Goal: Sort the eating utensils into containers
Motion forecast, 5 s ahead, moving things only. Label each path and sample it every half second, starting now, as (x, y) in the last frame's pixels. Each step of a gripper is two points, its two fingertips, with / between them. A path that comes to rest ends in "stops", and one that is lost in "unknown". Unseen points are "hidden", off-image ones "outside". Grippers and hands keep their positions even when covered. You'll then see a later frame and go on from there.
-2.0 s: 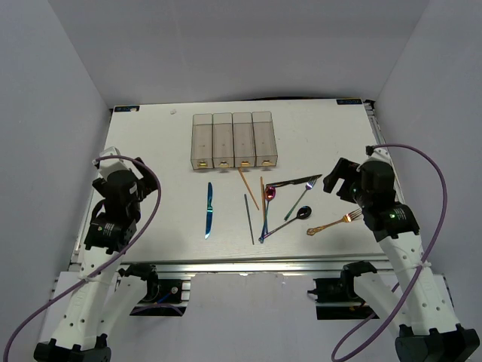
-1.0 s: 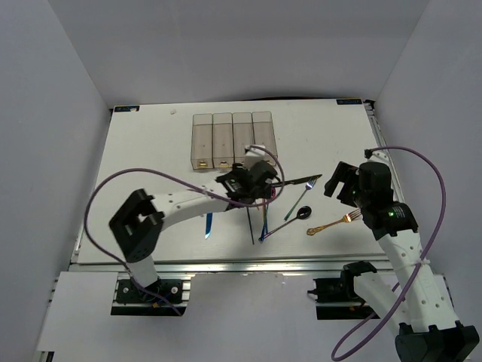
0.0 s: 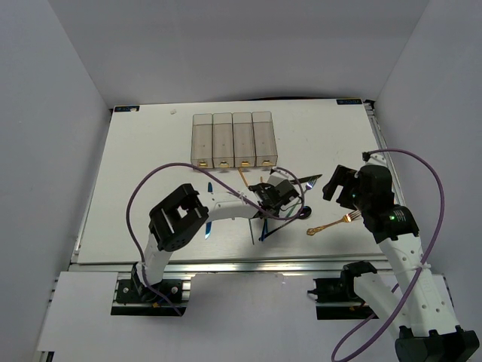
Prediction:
iridescent purple spoon: (267, 209) (268, 209) (269, 208) (271, 204) (244, 164) (210, 123) (202, 126) (201, 135) stops
robot's left gripper: (263, 207)/(271, 210) (267, 206)/(273, 208) (272, 208)/(272, 208) (274, 205)/(274, 205) (238, 150)/(238, 150) (197, 92)/(197, 92) (201, 116)/(201, 116) (197, 132)/(206, 131) (177, 102)/(200, 94) (153, 171)/(178, 163) (148, 188)/(174, 182)
robot's right gripper: (325, 188)/(349, 195) (324, 189)/(348, 195) (324, 189)/(348, 196) (323, 189)/(347, 196) (322, 187)/(346, 194) (317, 187)/(340, 192) (313, 186)/(335, 191) (312, 185)/(334, 190) (301, 191)/(323, 198) (281, 217)/(295, 224) (278, 221)/(286, 227)

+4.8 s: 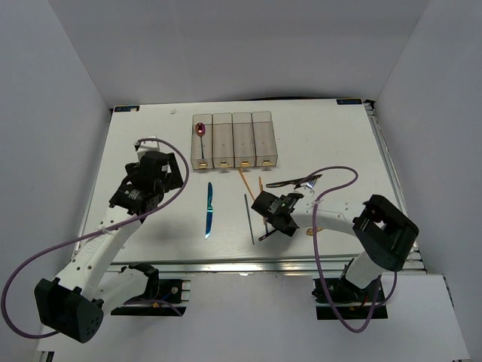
black spoon: (290, 221) (288, 220) (287, 223) (269, 204) (249, 195) (234, 190) (213, 161) (204, 126) (204, 129) (205, 134) (206, 137)
robot's left gripper: (148, 182)/(174, 176) (149, 187)/(175, 182) (152, 187)/(178, 182) (198, 183)/(217, 178) (227, 183)/(241, 180) (232, 184)/(239, 182) (225, 163)/(225, 163) (206, 111)/(206, 111) (201, 122)/(205, 122) (184, 117)/(205, 112) (152, 154)/(175, 142)
robot's right gripper: (277, 220)/(288, 227) (280, 222)/(283, 225) (285, 227)/(285, 227) (270, 211)/(270, 211) (243, 198)/(243, 198) (235, 198)/(235, 198) (235, 191)/(257, 189) (271, 189)/(295, 190) (275, 193)/(300, 193) (274, 195)/(298, 194) (279, 199)/(304, 198)

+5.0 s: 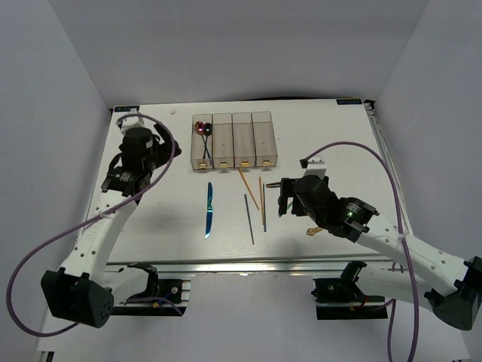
blue knife: (209, 210) (209, 210) (209, 210) (209, 215) (209, 217) (210, 217) (210, 217) (210, 217) (209, 218) (212, 211) (221, 187)
robot's left gripper: (154, 155)/(176, 143) (197, 197)/(218, 195) (204, 199)/(214, 198) (209, 200)/(212, 200) (207, 202)/(207, 202) (203, 205)/(211, 205) (207, 205)/(213, 205) (210, 205)/(213, 205) (208, 206)/(211, 206) (210, 201)/(213, 201) (218, 176)/(221, 176)
robot's right gripper: (279, 200)/(304, 198) (276, 209)/(300, 206) stops

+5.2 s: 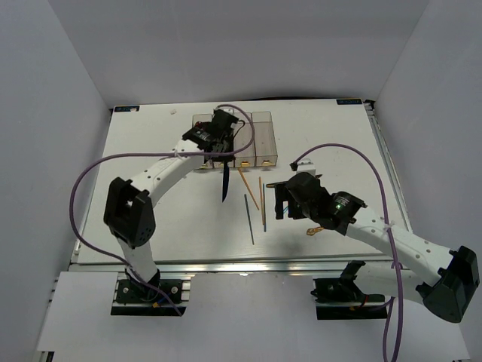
blue knife: (226, 173) (241, 150) (242, 143) stops
black knife: (294, 181) (294, 181) (294, 181) (294, 181) (294, 181) (294, 181) (294, 181) (294, 181) (292, 181) (291, 182) (271, 150)
robot's left gripper: (224, 157)/(228, 157) (223, 122)/(223, 122) (219, 139)/(223, 138) (208, 150)/(226, 149) (171, 196)/(195, 195) (169, 193)/(195, 192) stops
robot's right gripper: (276, 208)/(301, 205) (281, 208)/(306, 205) (280, 208)/(305, 206) (273, 196)/(297, 195) (289, 176)/(307, 180) (283, 178)/(296, 187) (283, 182)/(293, 191) (285, 180)/(292, 187) (287, 185)/(287, 185) (289, 185)/(290, 185) (276, 161)/(277, 162)

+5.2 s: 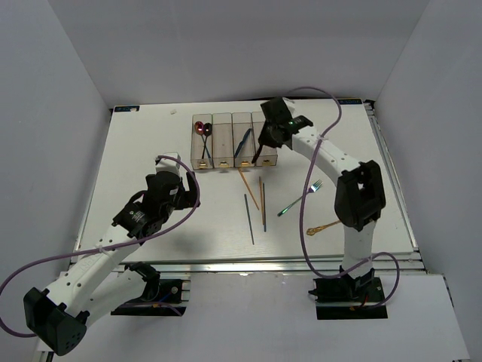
black knife: (264, 138) (248, 128) (244, 133) stops
iridescent fork: (302, 197) (302, 197) (302, 197) (302, 197) (302, 197) (302, 197) (300, 195) (298, 191) (286, 160) (265, 129) (263, 135)
robot's left gripper: (171, 192)/(196, 191) (170, 192)/(196, 191) (170, 192)/(196, 191) (170, 192)/(195, 190) (168, 191)/(194, 189) (159, 189)/(186, 185) (159, 190)/(185, 186) (160, 190)/(186, 186) (160, 190)/(186, 186) (162, 191)/(188, 187) (163, 191)/(189, 188)
robot's right gripper: (262, 142)/(264, 142) (250, 132)/(251, 132) (244, 135)/(245, 135) (242, 136)/(242, 136) (239, 123)/(251, 124) (269, 165)/(292, 169) (290, 189)/(306, 195) (300, 194)/(300, 194) (287, 148)/(287, 148) (264, 123)/(264, 123) (257, 128)/(276, 126)

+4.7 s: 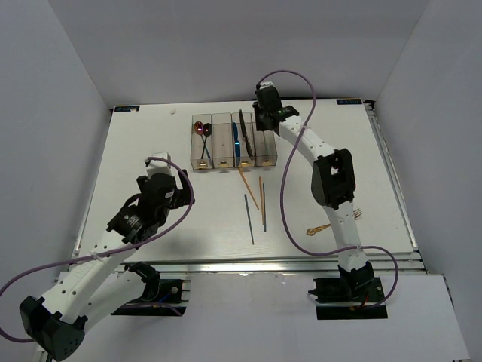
gold fork: (336, 222) (336, 222) (336, 222) (336, 222) (335, 217) (304, 166) (273, 130) (266, 134) (264, 141) stops
robot's right gripper: (261, 126)/(267, 125) (282, 141)/(305, 146) (321, 213)/(329, 220) (335, 221)/(342, 231) (337, 215)/(337, 215) (309, 179)/(309, 179) (272, 126)/(272, 126) (264, 120)/(268, 120) (262, 128)/(284, 128) (263, 200)/(271, 199) (261, 200)/(267, 199)

